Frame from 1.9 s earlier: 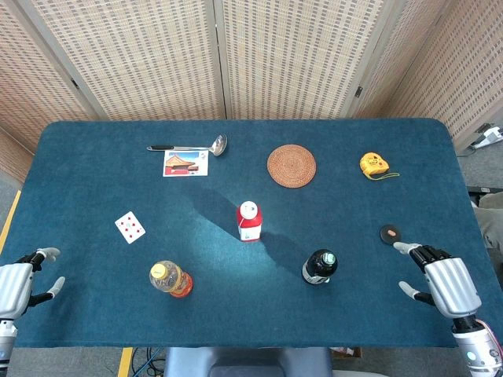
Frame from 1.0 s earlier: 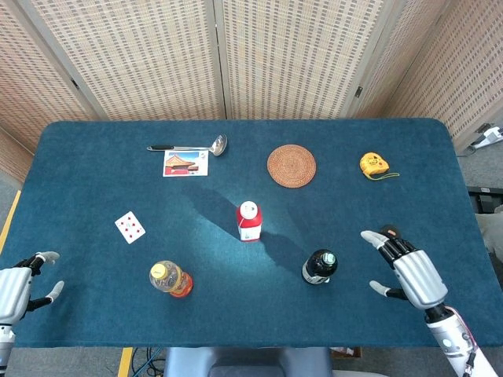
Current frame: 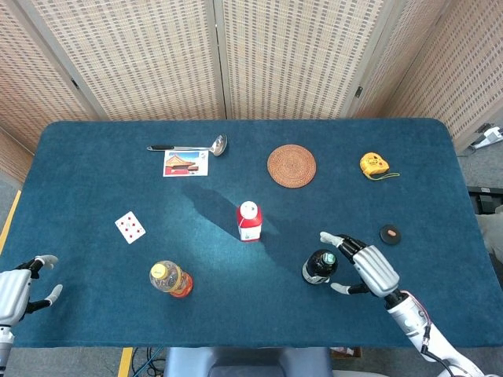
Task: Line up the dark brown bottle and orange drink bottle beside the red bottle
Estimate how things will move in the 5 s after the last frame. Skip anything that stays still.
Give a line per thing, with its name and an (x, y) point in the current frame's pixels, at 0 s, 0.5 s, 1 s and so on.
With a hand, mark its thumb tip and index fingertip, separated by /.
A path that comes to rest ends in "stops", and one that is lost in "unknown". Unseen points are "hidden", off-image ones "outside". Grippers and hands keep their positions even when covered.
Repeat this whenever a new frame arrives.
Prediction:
dark brown bottle: (319, 267) (319, 267) (319, 267) (320, 258) (319, 232) (315, 217) (309, 215) (304, 215) stops
right robot hand: (332, 285)/(321, 234) (322, 284)/(312, 233) (316, 282)/(306, 236) (317, 273)/(310, 240) (314, 247)/(310, 214) (310, 232)/(307, 199) (304, 229)/(301, 196) (300, 229)/(298, 196) (301, 229)/(301, 178) (313, 232)/(311, 180) (356, 263)/(352, 212)

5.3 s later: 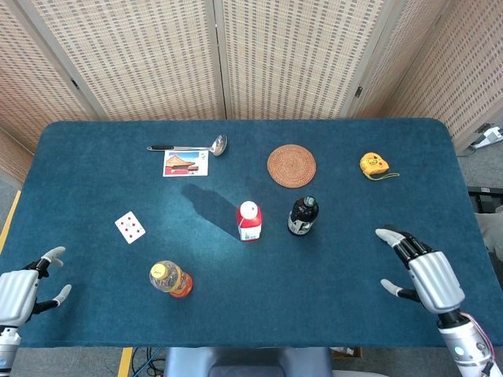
orange drink bottle: (171, 279) (171, 279) (171, 279) (171, 279) (171, 279) (171, 279) (171, 278) (168, 273) (167, 256) (176, 235) (183, 228)
left robot hand: (69, 286)/(64, 248) (105, 303)/(95, 245) (132, 300)/(125, 238) (156, 298)/(153, 235) (171, 296)/(169, 236) (179, 295)/(181, 242) (183, 291)/(186, 251) (183, 285)/(182, 253) (184, 268)/(180, 240) (191, 247)/(188, 219) (198, 238)/(194, 211)
right robot hand: (382, 281)/(376, 231) (396, 294)/(392, 243) (403, 296)/(400, 245) (404, 296)/(401, 245) (404, 295)/(402, 245) (405, 295)/(403, 244) (406, 295)/(404, 243) (406, 295)/(403, 243) (405, 295)/(403, 243) (402, 296)/(399, 244) (402, 295)/(398, 244)

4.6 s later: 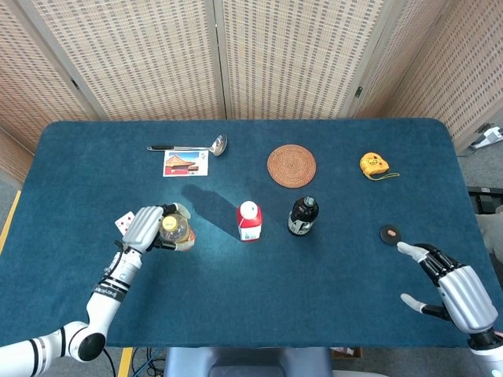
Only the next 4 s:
orange drink bottle: (178, 231) (184, 227) stops
left robot hand: (193, 243)/(189, 215) (199, 237)/(196, 210) (203, 237)/(198, 195) (201, 234)/(197, 181) (196, 237)/(191, 184) (189, 238)/(183, 185) (174, 241)/(167, 189) (137, 253)/(128, 200) (108, 263)/(97, 210)
right robot hand: (402, 296)/(398, 244) (402, 295)/(398, 244) (404, 295)/(400, 244) (406, 295)/(402, 244) (406, 295)/(402, 244) (406, 295)/(402, 244) (406, 294)/(402, 244) (409, 291)/(405, 241) (412, 288)/(408, 238)

